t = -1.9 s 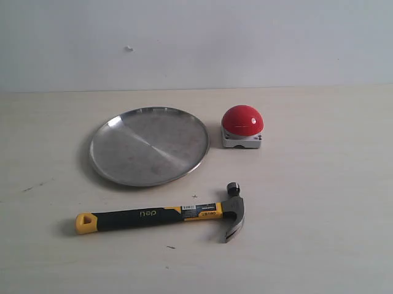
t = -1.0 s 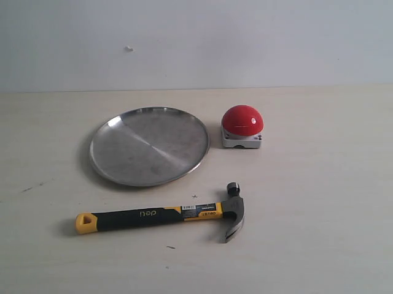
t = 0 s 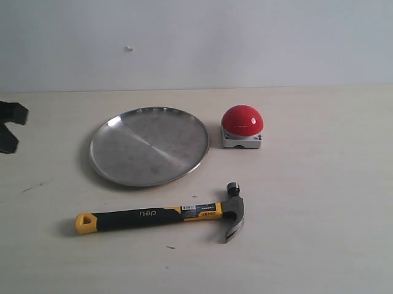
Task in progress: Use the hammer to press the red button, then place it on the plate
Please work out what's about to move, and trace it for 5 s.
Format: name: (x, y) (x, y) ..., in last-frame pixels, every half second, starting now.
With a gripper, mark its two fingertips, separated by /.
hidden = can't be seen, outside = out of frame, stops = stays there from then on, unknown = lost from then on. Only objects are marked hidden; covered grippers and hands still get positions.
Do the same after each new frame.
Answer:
black and yellow claw hammer: (167, 216) (167, 216) (167, 216) (167, 216) (167, 216) (167, 216) (167, 213) (209, 154) (203, 180) (178, 138) (180, 135)
robot's left gripper: (12, 145)/(13, 145) (116, 193)/(116, 193) (192, 207)/(192, 207) (200, 209)/(202, 222) (205, 201)/(209, 231) (203, 210)/(205, 232) (205, 211)/(206, 226) (255, 132)/(263, 149) (231, 161)/(238, 180) (198, 109)/(210, 121) (195, 105)/(206, 116)

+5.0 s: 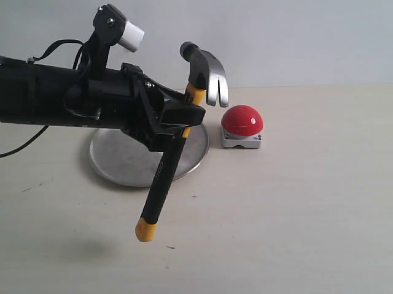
black and yellow claw hammer: (180, 135) (182, 118) (183, 113) (180, 110) (179, 108) (181, 105) (175, 98) (173, 100) (173, 101) (175, 101) (174, 110)
robot's left gripper: (195, 105)/(206, 116) (197, 88)/(208, 99) (199, 83)/(210, 95) (194, 79)/(206, 90) (193, 78)/(205, 90) (194, 71)/(207, 81) (186, 64)/(200, 72) (181, 64)/(195, 71) (183, 65)/(198, 71) (184, 64)/(198, 70) (175, 55)/(213, 66)
robot's right gripper: outside outside outside outside (391, 134)/(391, 134) (282, 181)/(282, 181) (186, 189)/(194, 186) (135, 175)/(188, 160) (127, 154)/(178, 146) (151, 156)/(169, 154) (151, 158)/(169, 157)

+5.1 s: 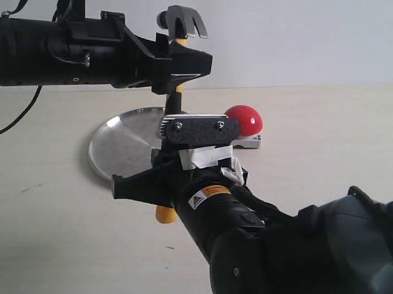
black and yellow claw hammer: (174, 111) (212, 113) (240, 122) (268, 131) (286, 126) (290, 102) (292, 83) (285, 79) (272, 91) (255, 123) (192, 115)
robot's left gripper: (175, 55)/(214, 65) (171, 42)/(209, 57) (146, 37)/(146, 37) (59, 21)/(59, 22) outside outside outside outside outside stops
robot's right gripper: (155, 155)/(173, 154) (203, 141)/(221, 141) (298, 110)/(321, 107) (307, 134)/(326, 131) (272, 157)/(286, 151) (274, 155)/(289, 151) (282, 117)/(298, 115) (278, 104)/(294, 103) (262, 116)/(278, 115) (245, 145)/(260, 145) (184, 138)/(199, 137)

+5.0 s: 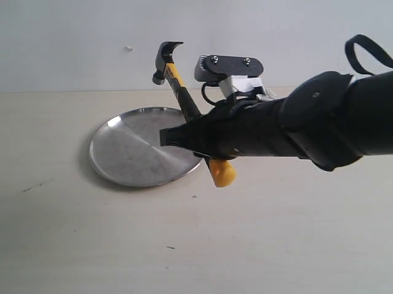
black and yellow claw hammer: (192, 115) (147, 110) (129, 114) (170, 123) (160, 132) (163, 130) (164, 138) (165, 141) (166, 145) (166, 148) (166, 148)
robot's right gripper: (184, 138)/(199, 137) (129, 139)/(144, 139) (106, 116)/(119, 117) (160, 138)/(172, 141) (148, 146)/(160, 151) (151, 144)/(163, 149) (152, 155)/(164, 159) (155, 156)/(166, 159) (158, 153)/(180, 159) (194, 118)/(195, 118) (199, 162)/(199, 162)

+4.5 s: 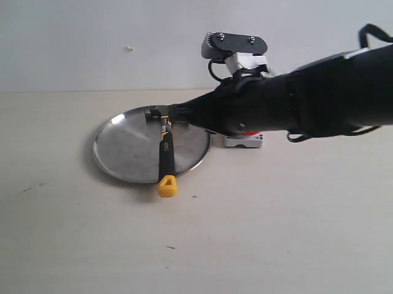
robot's right gripper: (194, 118)/(195, 118) (199, 162)/(199, 162) (211, 155)/(211, 155) (338, 130)/(338, 130) outside outside outside outside outside stops

